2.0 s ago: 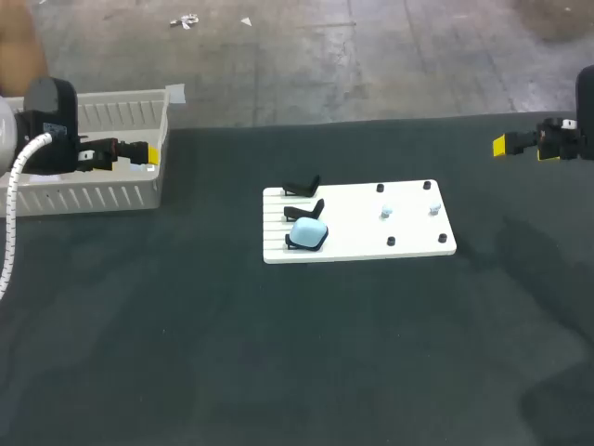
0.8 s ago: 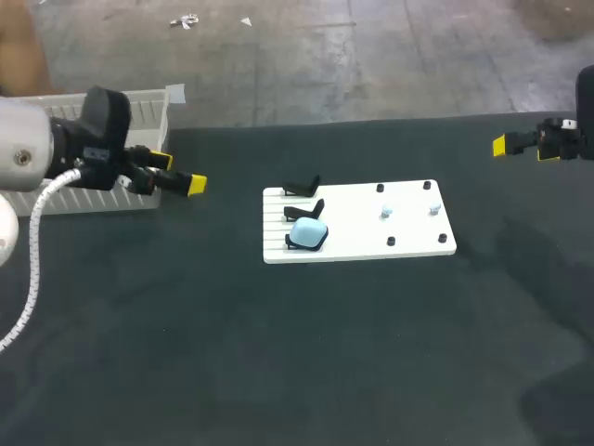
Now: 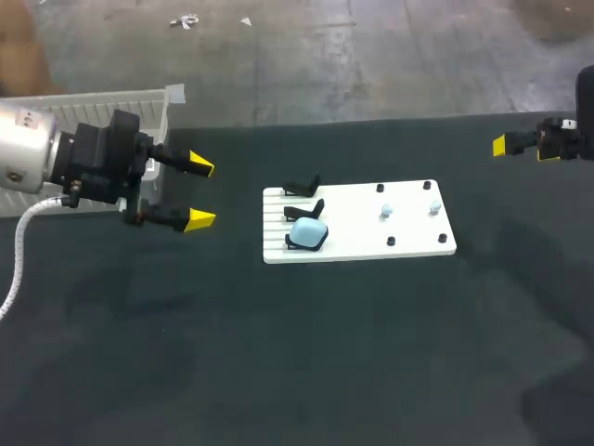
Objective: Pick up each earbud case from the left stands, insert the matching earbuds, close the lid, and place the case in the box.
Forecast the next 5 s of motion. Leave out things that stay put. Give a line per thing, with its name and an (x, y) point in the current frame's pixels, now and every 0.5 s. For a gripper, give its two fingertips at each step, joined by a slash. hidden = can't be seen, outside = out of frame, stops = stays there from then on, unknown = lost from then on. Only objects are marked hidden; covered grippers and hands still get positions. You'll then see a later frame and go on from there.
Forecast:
light blue earbud case: (308, 232) (308, 232) (308, 232) (308, 232) (308, 232) (308, 232) (308, 232) (308, 229) (307, 225) (325, 202) (347, 174)
robot's left gripper: (211, 171)/(212, 217) (211, 180)/(214, 224) (259, 206)/(262, 249) (283, 209)/(292, 249) (290, 215)/(301, 253) (302, 221)/(309, 252) (308, 226)/(312, 249) (310, 228)/(314, 245) (311, 230)/(313, 240) (310, 203)/(312, 214) (344, 170)/(347, 181)
robot's right gripper: (497, 151)/(539, 155) (497, 151)/(539, 155) (497, 151)/(539, 155) (497, 151)/(539, 155) (497, 151)/(539, 155) (497, 151)/(539, 155) (497, 151)/(539, 155) (497, 151)/(539, 155) (497, 151)/(539, 155) (490, 158)/(531, 158) (431, 173)/(471, 167)

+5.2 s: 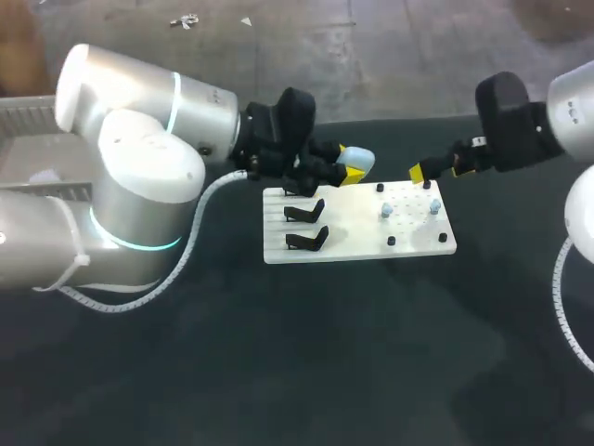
light blue earbud case: (355, 163) (371, 162) (376, 160) (359, 156) (335, 149) (317, 141) stops
robot's left gripper: (357, 163)/(360, 175) (377, 162)/(380, 173) (379, 164)/(381, 175) (366, 164)/(368, 174) (336, 148)/(337, 159) (327, 144)/(328, 156) stops
robot's right gripper: (416, 178)/(455, 171) (395, 177)/(432, 168) (393, 169)/(429, 161) (402, 163)/(438, 153) (418, 178)/(462, 166) (425, 188)/(472, 172) (425, 193)/(475, 174) (424, 193)/(473, 175) (422, 215)/(471, 194) (428, 218)/(467, 201) (430, 215)/(453, 205)

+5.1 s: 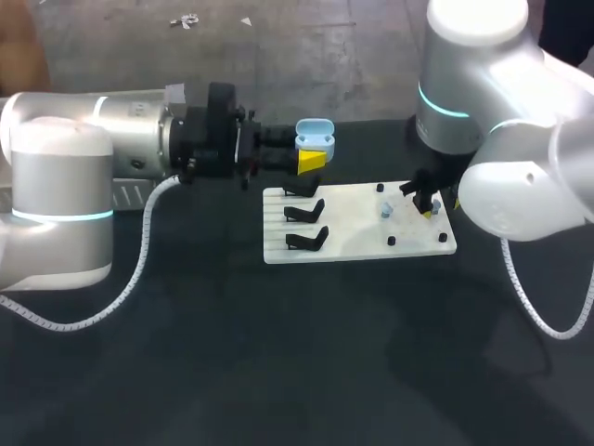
light blue earbud: (435, 207) (435, 207) (435, 207) (436, 207) (436, 202) (432, 170) (432, 163) (422, 160) (409, 160) (393, 154) (352, 120)
robot's right gripper: (430, 214)/(452, 205) (429, 213)/(450, 205) (431, 211)/(446, 205) (431, 211)/(445, 206) (432, 205)/(441, 202) (428, 175)/(438, 172) (428, 163)/(439, 160) (427, 167)/(438, 165) (403, 163)/(414, 166) (394, 161)/(405, 165) (348, 116)/(359, 120)

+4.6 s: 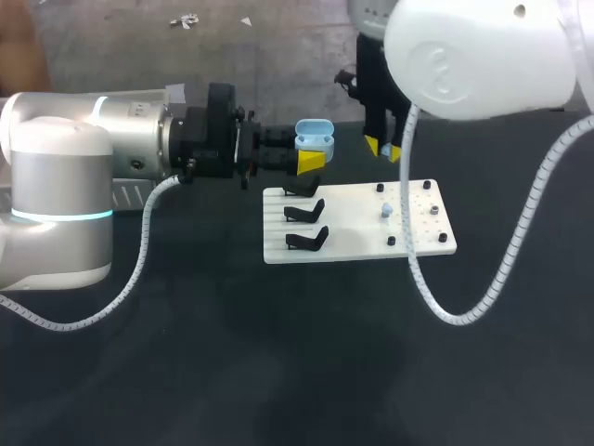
light blue earbud: (387, 151) (343, 112) (321, 129) (322, 130) (322, 130) (321, 132) (321, 134) stops
robot's right gripper: (385, 155)/(396, 159) (342, 114)/(353, 118) (321, 128)/(333, 132) (320, 130)/(331, 134) (321, 130)/(332, 134) (321, 132)/(332, 136) (320, 133)/(331, 137) (320, 136)/(331, 140) (315, 138)/(332, 143) (323, 128)/(386, 146) (374, 152)/(444, 171)

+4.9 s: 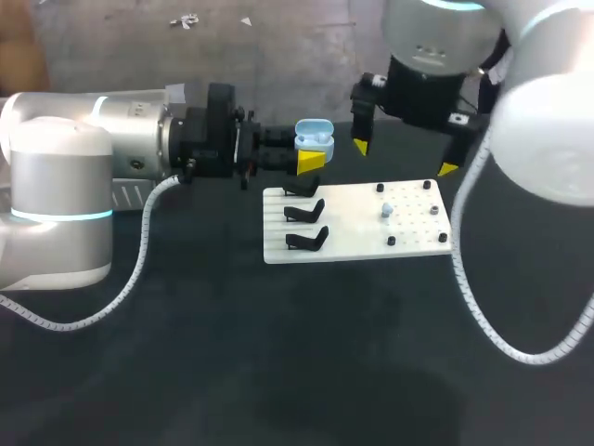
robot's right gripper: (371, 151)/(441, 170) (378, 150)/(446, 173) (390, 164)/(453, 189) (387, 174)/(447, 200) (378, 189)/(434, 210) (371, 204)/(425, 220) (369, 206)/(413, 219) (376, 211)/(407, 221) (376, 209)/(401, 217) (378, 211)/(398, 217) (382, 212)/(391, 215)

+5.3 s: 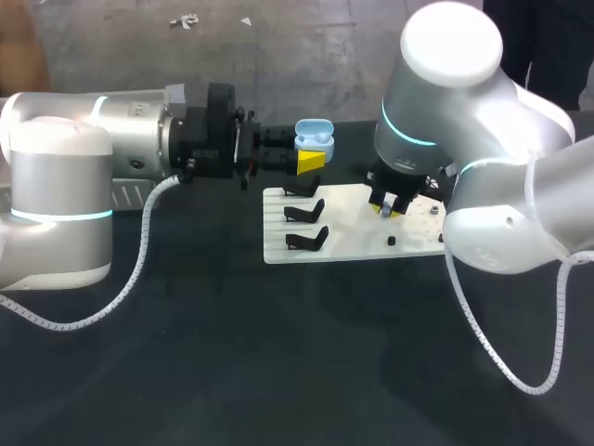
light blue earbud: (386, 210) (388, 203) (385, 207) (375, 196) (355, 165) (335, 133) (323, 131) (315, 133) (311, 136) stops
robot's right gripper: (382, 211)/(391, 214) (384, 205)/(394, 208) (385, 216)/(396, 219) (371, 203)/(382, 205) (351, 183)/(362, 183) (330, 138)/(341, 137) (314, 123)/(325, 120) (309, 127)/(319, 125) (304, 132)/(314, 129) stops

